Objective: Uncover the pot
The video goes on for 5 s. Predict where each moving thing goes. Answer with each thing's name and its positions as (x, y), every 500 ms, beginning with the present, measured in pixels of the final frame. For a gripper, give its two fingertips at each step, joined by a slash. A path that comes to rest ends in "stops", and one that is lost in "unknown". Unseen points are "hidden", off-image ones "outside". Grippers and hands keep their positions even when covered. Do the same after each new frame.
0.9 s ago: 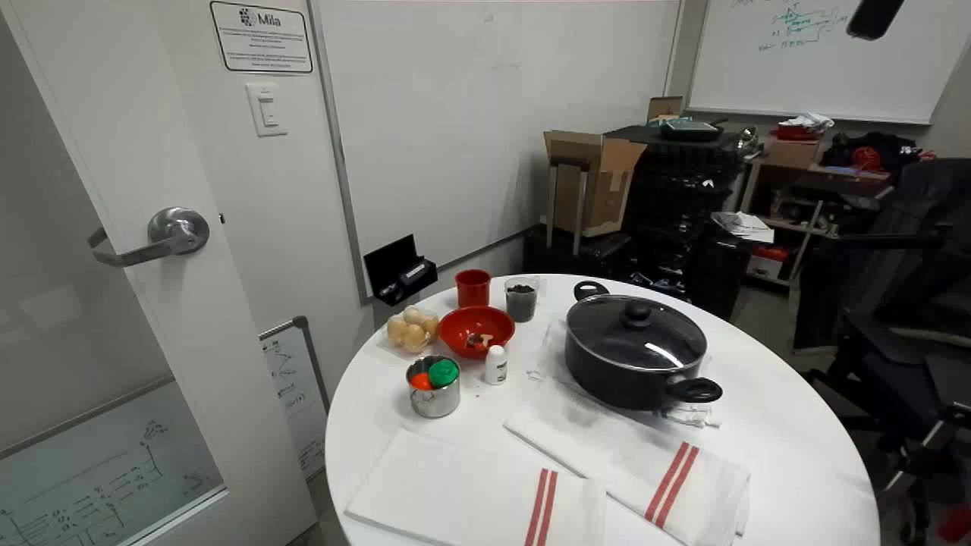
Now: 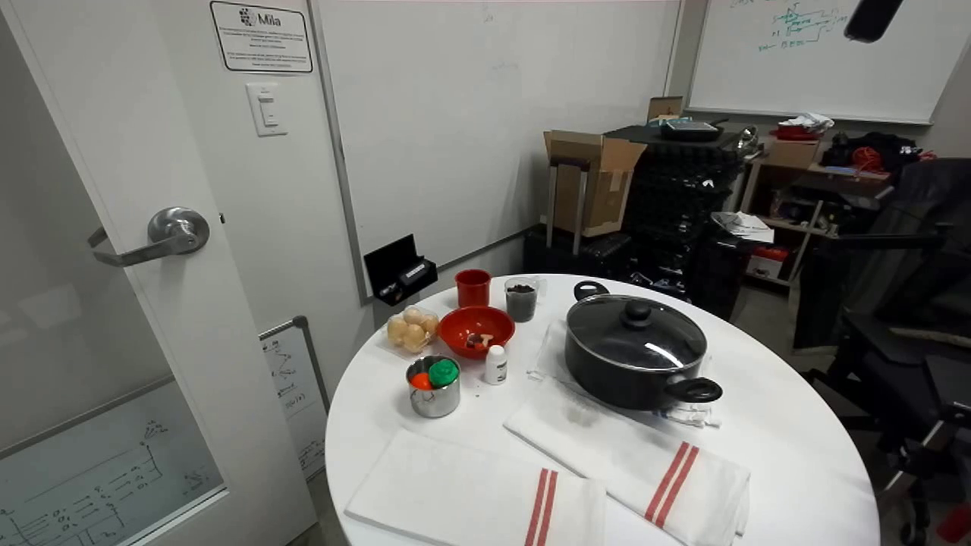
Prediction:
gripper: (856, 34)/outside (781, 92)/(809, 66) (680, 166)/(653, 161) (651, 221)/(610, 218) (666, 250)/(620, 248) (679, 274)/(632, 273) (673, 291)/(625, 292) (669, 301)/(621, 302) (667, 308)/(620, 311) (664, 314)/(620, 317) (649, 312)/(624, 314)

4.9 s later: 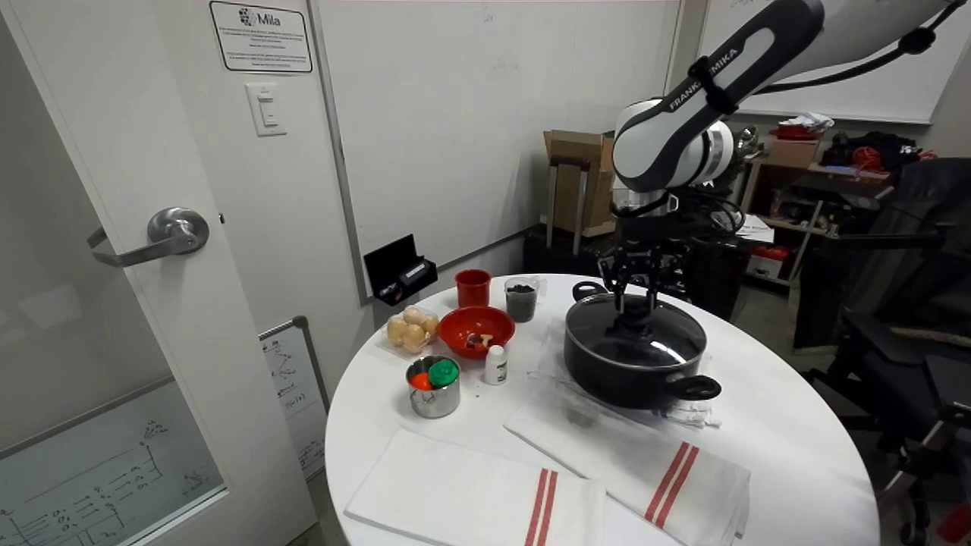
glass pot lid with black knob: (636, 331) (636, 331) (635, 321) (625, 307) (608, 316) (593, 341) (593, 387) (593, 438) (580, 452) (566, 463) (555, 472)
gripper: (649, 312)/(624, 314) (649, 312)/(624, 313) (649, 301)/(624, 302) (640, 285)/(614, 285) (621, 289)/(595, 292) (604, 309)/(578, 318) (599, 346)/(576, 363) (595, 389)/(579, 414) (582, 422)/(571, 448) (565, 435)/(555, 461) (554, 430)/(546, 455)

